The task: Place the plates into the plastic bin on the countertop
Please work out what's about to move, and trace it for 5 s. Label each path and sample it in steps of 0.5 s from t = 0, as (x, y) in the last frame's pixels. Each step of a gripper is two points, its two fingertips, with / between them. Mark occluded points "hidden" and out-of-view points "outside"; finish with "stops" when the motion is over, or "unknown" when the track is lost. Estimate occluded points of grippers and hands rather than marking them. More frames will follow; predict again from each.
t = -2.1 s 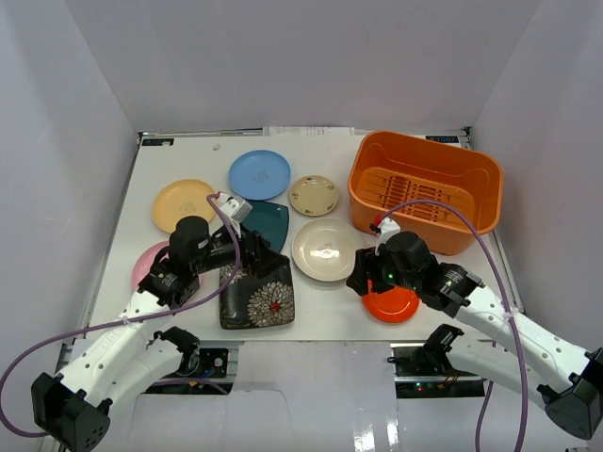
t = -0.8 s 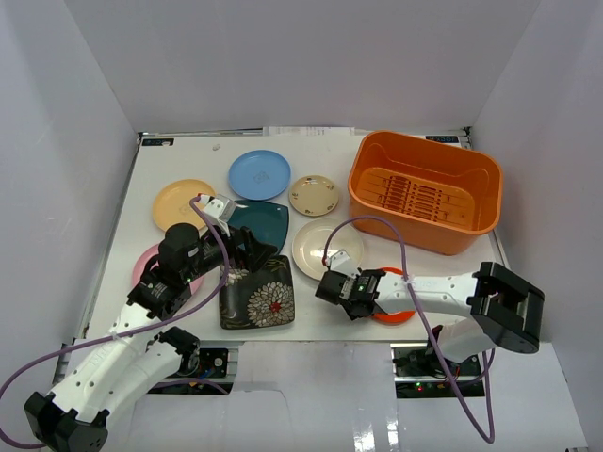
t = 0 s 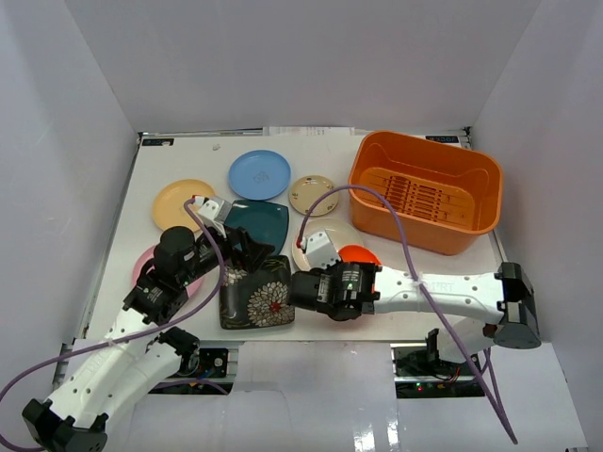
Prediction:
red-orange round plate: (355, 271) (381, 238) (407, 204) (410, 194) (405, 192) stops
blue round plate: (259, 174) (259, 174) (259, 174) (259, 174) (259, 174) (261, 166) (260, 143) (266, 131) (272, 130) (299, 124) (354, 130)
cream round plate: (328, 250) (328, 250) (328, 250) (328, 250) (328, 250) (328, 250) (328, 250) (328, 250) (329, 251) (342, 243) (387, 193)
robot's left gripper: (250, 233)/(273, 245) (241, 230)/(267, 236) (255, 220)/(280, 221) (233, 192)/(257, 183) (224, 183)/(239, 175) (235, 177)/(235, 177) (231, 154)/(231, 154) (237, 140)/(237, 140) (235, 135)/(235, 135) (259, 128)/(259, 128) (315, 130)/(315, 130)
robot's right gripper: (339, 281)/(339, 281) (351, 191)/(351, 191) (395, 171)/(395, 171) (384, 188)/(393, 186) (373, 179)/(391, 177) (353, 188)/(370, 183) (312, 208)/(333, 201) (319, 269)/(333, 258) (312, 276)/(312, 275) (322, 268)/(322, 268) (369, 223)/(369, 223)

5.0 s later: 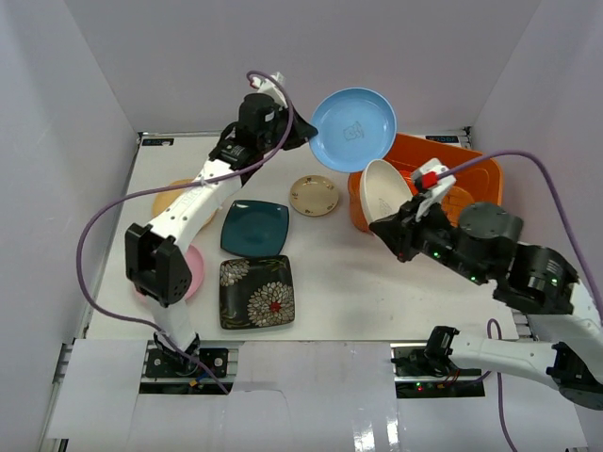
blue round plate: (352, 130) (409, 152) (425, 177) (434, 197) (440, 207) (444, 209) (445, 209) hidden hidden hidden hidden
cream round plate: (386, 194) (418, 166) (439, 172) (462, 185) (458, 193) (424, 200) (432, 206) (440, 209) stops
pink round plate: (168, 273) (168, 273) (168, 273) (168, 273) (168, 273) (168, 273) (168, 273) (168, 273) (168, 273) (179, 285) (270, 223)
robot's left gripper: (315, 130)/(315, 130) (374, 147)/(374, 147) (389, 165)/(389, 165) (388, 161)/(406, 159) (326, 126)/(356, 125) (226, 211)/(256, 206) (206, 187)/(237, 184) (183, 188)/(213, 194) (188, 197)/(217, 205) (189, 199)/(220, 202) (189, 190)/(223, 184)
robot's right gripper: (369, 223)/(369, 223) (390, 187)/(390, 187) (412, 190)/(412, 190) (412, 194)/(412, 194) (420, 177)/(420, 177) (391, 193)/(394, 193) (327, 187)/(342, 183) (212, 240)/(224, 233) (196, 257)/(208, 249) (202, 259)/(202, 259) (258, 208)/(258, 208)

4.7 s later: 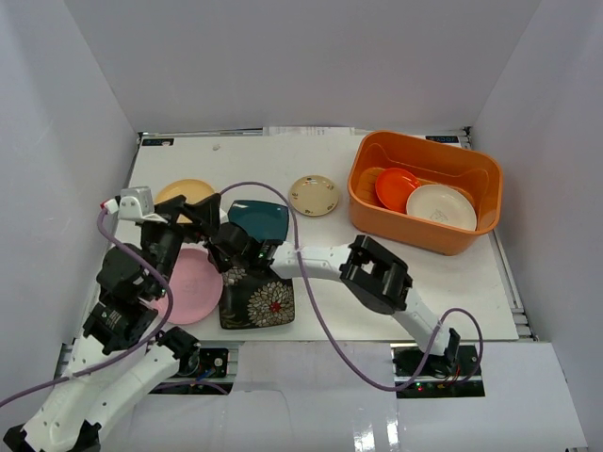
pink round plate: (186, 286) (307, 195) (393, 182) (416, 192) stops
yellow round plate: (185, 206) (185, 206) (185, 206) (185, 206) (191, 203) (224, 170) (260, 189) (319, 173) (385, 181) (415, 189) (414, 188)
robot's left gripper: (185, 194)/(218, 192) (201, 191)/(233, 183) (192, 212)/(214, 195) (168, 243)/(180, 219) (175, 227)/(175, 227) (198, 189)/(198, 189) (241, 215)/(241, 215) (232, 214)/(249, 209) (214, 220)/(230, 209) (231, 200)/(246, 192) (279, 190)/(293, 186)
robot's right gripper: (210, 256)/(210, 256) (328, 179)/(328, 179) (449, 178)/(449, 178) (437, 188)/(453, 194) (389, 183)/(405, 183) (304, 205)/(329, 194) (293, 204)/(315, 196) (344, 168)/(346, 168) (438, 189)/(440, 190) (427, 179)/(449, 190) (387, 183)/(408, 186)

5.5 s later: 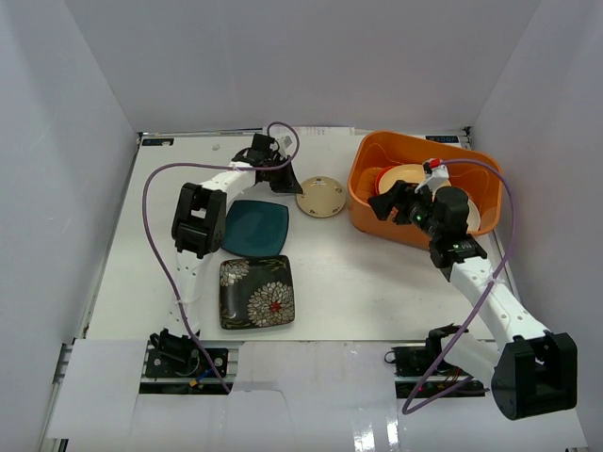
small beige patterned plate: (320, 197) (306, 178) (299, 180) (337, 175) (392, 168) (419, 186) (414, 186) stops
robot's left gripper: (300, 192)/(300, 192) (285, 178)/(285, 178) (269, 179)/(269, 179) (274, 187)/(275, 187) (228, 200)/(246, 195) (216, 234)/(234, 229) (224, 229)/(232, 225) (230, 229)/(236, 224) (232, 229)/(240, 222) (234, 229)/(238, 225) (233, 231)/(236, 227)
robot's right gripper: (370, 199)/(390, 199) (342, 197)/(364, 189) (317, 193)/(337, 184) (326, 185)/(326, 185) (420, 173)/(420, 173) (439, 195)/(447, 200) (391, 187)/(412, 191) (307, 241)/(313, 239) (289, 239)/(301, 239) (286, 232)/(289, 233) (284, 225)/(286, 226)

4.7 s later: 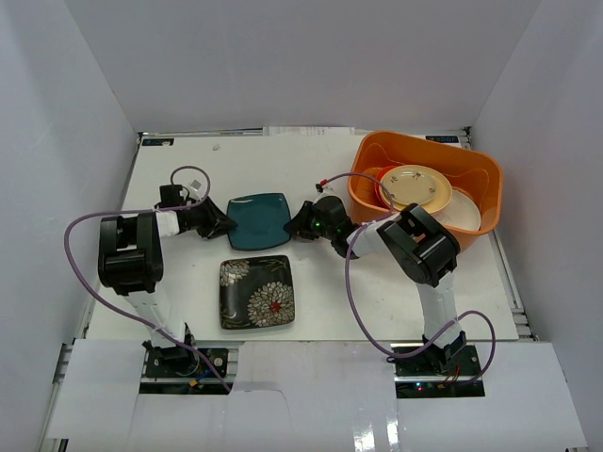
teal square plate: (259, 221) (258, 221) (260, 220) (264, 213) (275, 202) (333, 188) (425, 167) (415, 186) stops
black floral square plate: (256, 292) (256, 292) (256, 292) (256, 292) (256, 292) (256, 292) (256, 292) (256, 292) (260, 291) (280, 281) (286, 281)
robot's left gripper: (233, 230)/(238, 224) (233, 231)/(234, 230) (234, 219)/(235, 219) (238, 219)/(238, 219) (242, 215)/(245, 213) (256, 219)/(265, 217) (210, 246)/(234, 235) (211, 278)/(236, 266) (225, 284)/(238, 278) (246, 272)/(246, 272) (254, 274)/(254, 274)
robot's right gripper: (284, 227)/(286, 228) (283, 225)/(285, 225) (274, 225)/(285, 229) (269, 230)/(277, 234) (283, 221)/(286, 221) (342, 191)/(344, 191) (429, 182)/(431, 184) (420, 187)/(430, 198) (435, 177)/(458, 190) (393, 203)/(415, 209) (330, 269)/(350, 268)

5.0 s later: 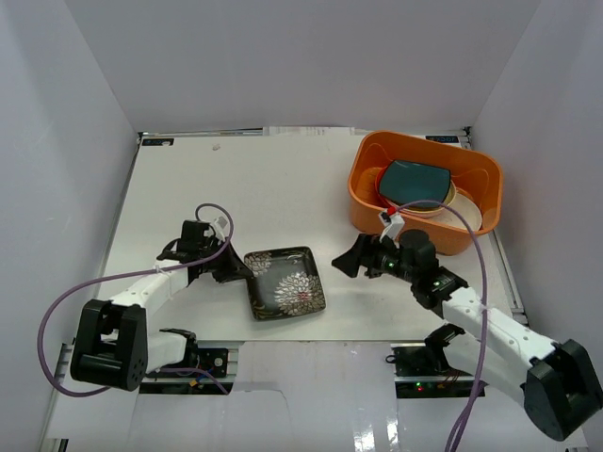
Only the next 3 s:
black floral square plate: (285, 282) (297, 270) (350, 199) (405, 162) (417, 180) (417, 186) (417, 186)
robot's left gripper: (252, 274)/(252, 274) (264, 259)/(264, 259) (265, 232)/(275, 230) (273, 226)/(285, 235) (277, 235)/(290, 246) (274, 233)/(290, 242) (268, 201)/(286, 211)
robot's right gripper: (333, 260)/(353, 258) (320, 278)/(337, 278) (333, 242)/(333, 242) (435, 170)/(435, 170) (437, 196)/(438, 196) (437, 183)/(455, 201) (446, 156)/(468, 164)

